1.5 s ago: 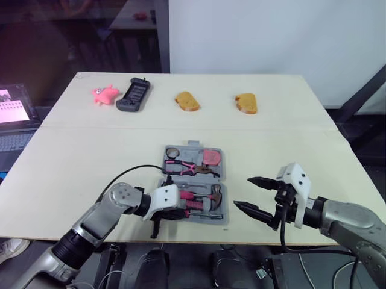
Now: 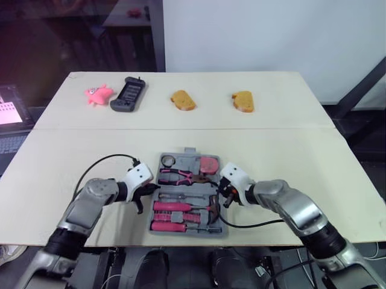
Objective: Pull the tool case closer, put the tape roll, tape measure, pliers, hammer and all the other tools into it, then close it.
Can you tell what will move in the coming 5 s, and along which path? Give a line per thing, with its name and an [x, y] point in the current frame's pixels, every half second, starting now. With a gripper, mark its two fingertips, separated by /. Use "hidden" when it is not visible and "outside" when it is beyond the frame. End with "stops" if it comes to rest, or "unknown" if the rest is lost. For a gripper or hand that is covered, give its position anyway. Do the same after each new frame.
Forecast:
gray tool case: [188, 194] [183, 206] [184, 204] [186, 200] [185, 200] [185, 200] [184, 200] [184, 200] [181, 202] [178, 202] [174, 202]
left gripper: [160, 187]/[159, 189] [154, 200]/[153, 202] [155, 198]/[153, 200] [157, 194]/[155, 197] [156, 199]/[153, 201] [152, 208]/[151, 210] [149, 217]/[148, 219] [159, 220]/[157, 223] [163, 221]/[161, 223] [150, 221]/[148, 223] [137, 221]/[136, 223]
right gripper: [215, 190]/[217, 187] [212, 201]/[214, 198] [212, 198]/[214, 195] [213, 195]/[215, 192] [216, 192]/[218, 189] [223, 188]/[224, 185] [230, 183]/[230, 181] [224, 182]/[225, 181] [201, 176]/[201, 175] [198, 171]/[198, 168] [196, 165]/[195, 162]

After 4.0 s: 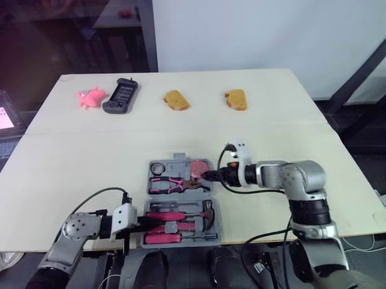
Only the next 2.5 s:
gray tool case: [181, 202] [178, 202] [174, 202] [176, 217] [179, 219] [180, 218]
left gripper: [163, 221]/[161, 223] [150, 221]/[148, 223] [137, 221]/[136, 223] [104, 217]/[103, 219] [111, 213]/[110, 214] [100, 200]/[99, 202]
right gripper: [201, 176]/[201, 175] [198, 171]/[198, 168] [196, 165]/[195, 162] [192, 194]/[196, 182] [228, 206]/[235, 178] [263, 207]/[270, 178]

